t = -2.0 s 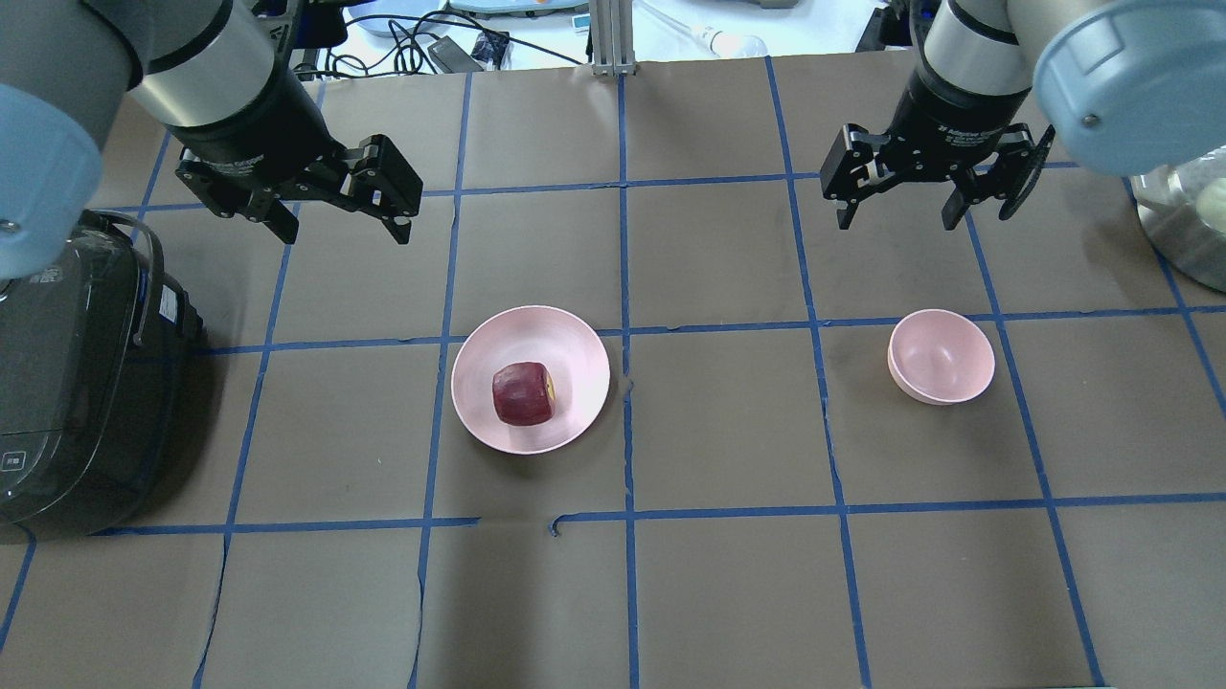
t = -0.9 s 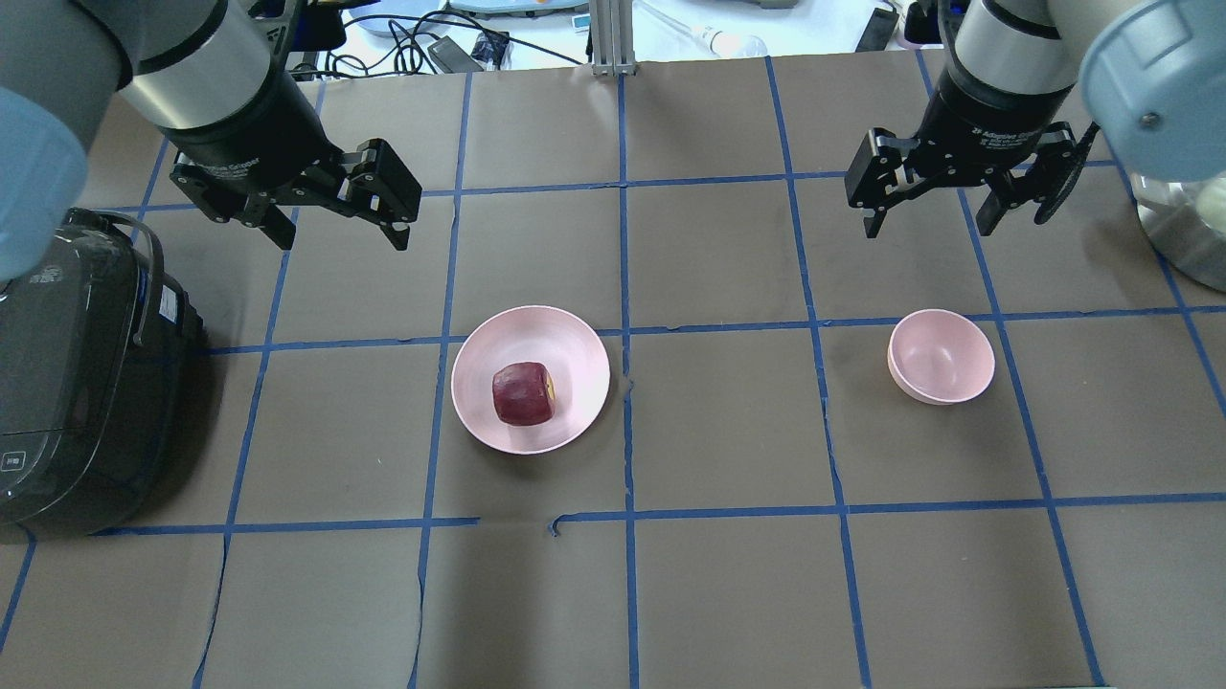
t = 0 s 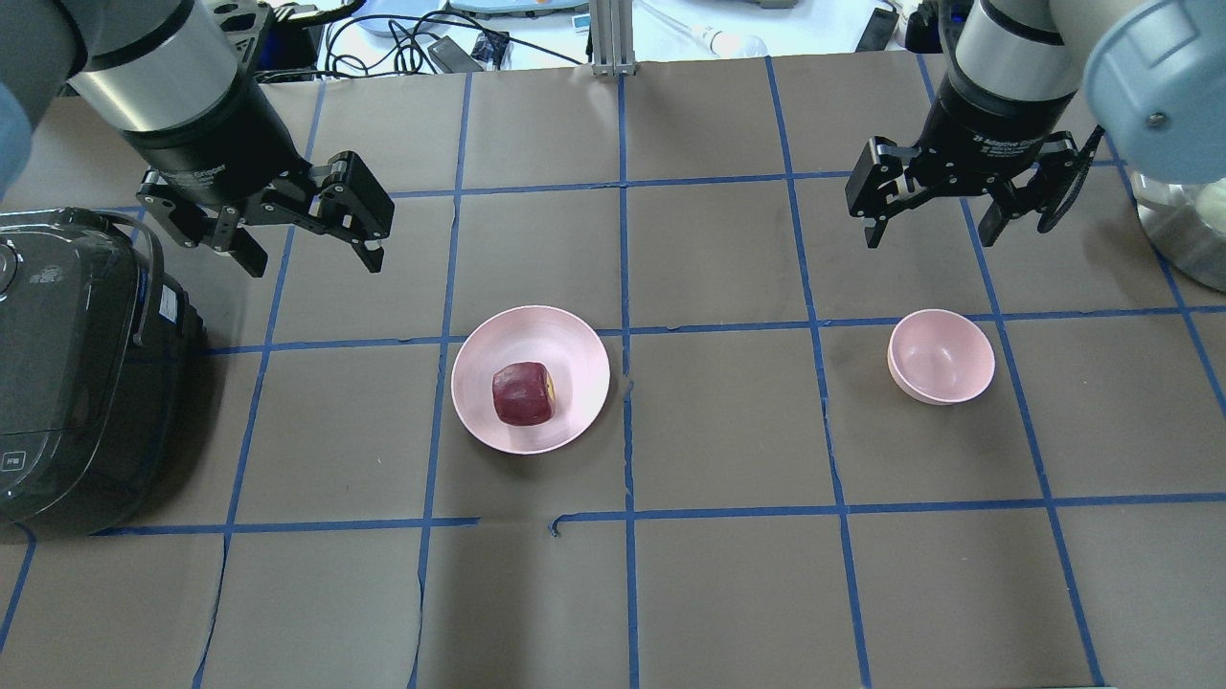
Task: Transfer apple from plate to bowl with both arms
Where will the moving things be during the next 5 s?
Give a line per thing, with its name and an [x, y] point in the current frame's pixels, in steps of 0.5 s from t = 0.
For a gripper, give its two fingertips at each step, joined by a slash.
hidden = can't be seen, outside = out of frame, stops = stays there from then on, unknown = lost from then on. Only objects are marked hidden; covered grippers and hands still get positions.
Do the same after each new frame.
red apple: [523, 394] [523, 394] [523, 394] [523, 394] [523, 394] [523, 394] [523, 394] [524, 389] [528, 349] [535, 313] [550, 290]
small pink bowl: [941, 356] [941, 356] [941, 356] [941, 356] [941, 356] [941, 356] [941, 356] [940, 355] [937, 352] [926, 345] [861, 323]
robot's left gripper: [270, 269]/[376, 264] [265, 274]/[371, 268] [265, 275]/[371, 269] [266, 275]/[372, 269] [311, 279]/[410, 267] [416, 345]/[499, 327] [470, 380]/[543, 361] [486, 394]/[552, 377] [499, 379]/[549, 365] [508, 313]/[561, 295] [530, 288]/[581, 262]
robot's right gripper: [876, 241]/[980, 241] [873, 246]/[977, 245] [871, 247]/[975, 245] [874, 244]/[977, 240] [955, 226]/[1055, 224] [975, 254]/[1066, 257] [983, 325]/[1061, 325] [968, 352]/[1036, 355] [944, 355]/[1001, 361] [967, 360]/[973, 360] [943, 327]/[946, 327]

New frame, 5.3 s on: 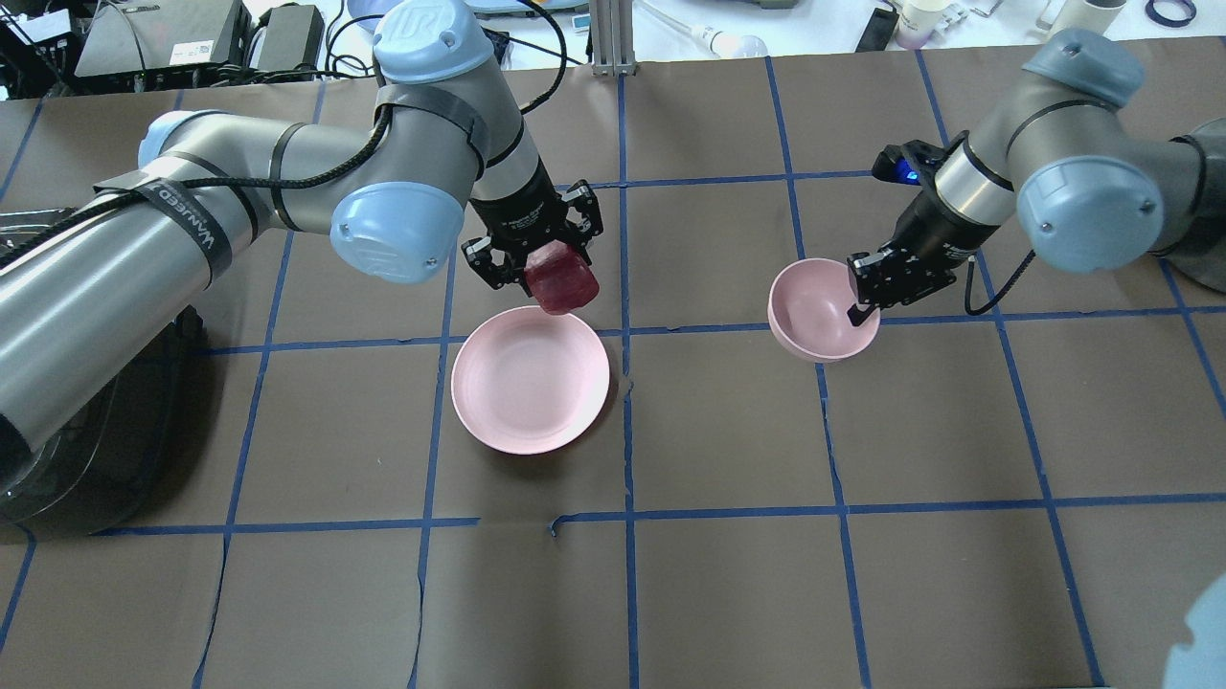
red apple: [559, 278] [600, 298] [634, 314] [654, 324] [682, 339] [710, 355] [722, 367] [716, 365] [715, 350] stops
small pink bowl: [824, 310] [770, 331] [730, 352] [724, 369] [726, 369] [726, 369] [728, 366] [718, 364] [718, 354] stops
robot's left gripper: [533, 289]/[583, 261] [567, 308]/[616, 278] [602, 327]/[649, 296] [620, 339]/[666, 305] [652, 355]/[695, 319] [683, 371]/[721, 335] [690, 383]/[728, 347] [687, 376]/[738, 329] [691, 355]/[744, 307] [675, 331]/[732, 283] [592, 292]/[666, 256]
robot's right gripper: [861, 320]/[864, 320] [791, 337]/[794, 337] [764, 361]/[767, 361] [759, 375]/[767, 375] [782, 337]/[837, 342] [880, 309]/[953, 316] [905, 290]/[982, 297] [923, 260]/[1005, 267] [935, 235]/[1019, 243] [942, 209]/[1029, 216] [952, 174]/[1046, 181]

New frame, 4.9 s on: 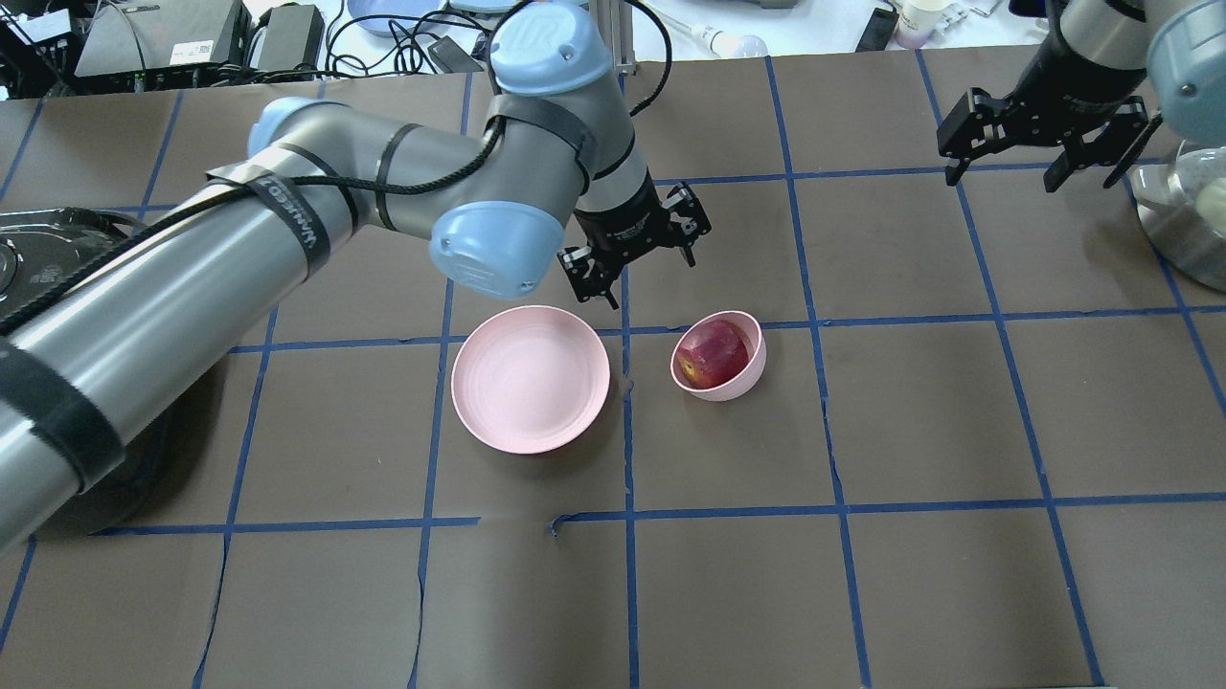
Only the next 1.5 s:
robot's left gripper: [618, 302]/[686, 263] [505, 277]/[596, 253] [384, 270]/[487, 266] [329, 264]/[433, 261]
robot's right gripper: [954, 179]/[1045, 186] [896, 175]/[993, 184] [861, 201]/[961, 210] [863, 208]/[965, 216]

